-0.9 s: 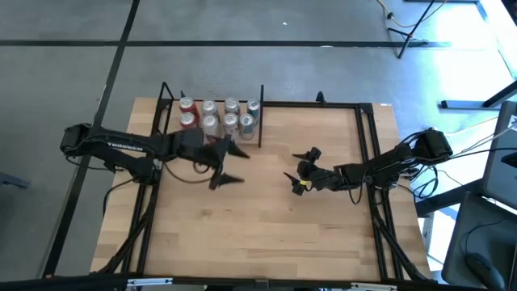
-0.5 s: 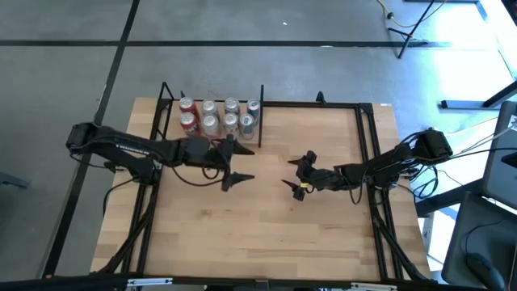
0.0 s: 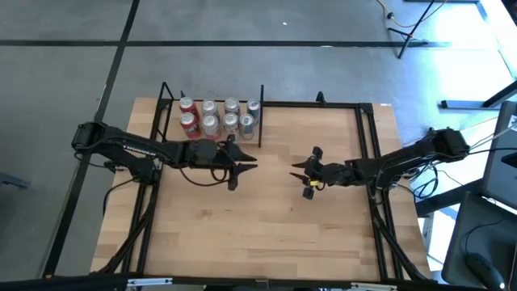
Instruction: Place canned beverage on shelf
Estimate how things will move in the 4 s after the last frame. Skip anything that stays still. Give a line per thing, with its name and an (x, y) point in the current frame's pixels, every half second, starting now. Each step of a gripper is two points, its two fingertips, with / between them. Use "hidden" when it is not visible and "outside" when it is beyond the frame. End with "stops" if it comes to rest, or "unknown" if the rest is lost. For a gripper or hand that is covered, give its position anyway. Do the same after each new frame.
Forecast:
robot's left gripper: (257, 160)/(258, 165) (241, 180)/(241, 180) (218, 171)/(218, 171) (212, 166)/(212, 166) (205, 163)/(205, 163) stops
robot's right gripper: (289, 173)/(292, 166) (304, 180)/(304, 179) (314, 177)/(314, 176) (318, 174)/(318, 173) (323, 174)/(323, 173) stops

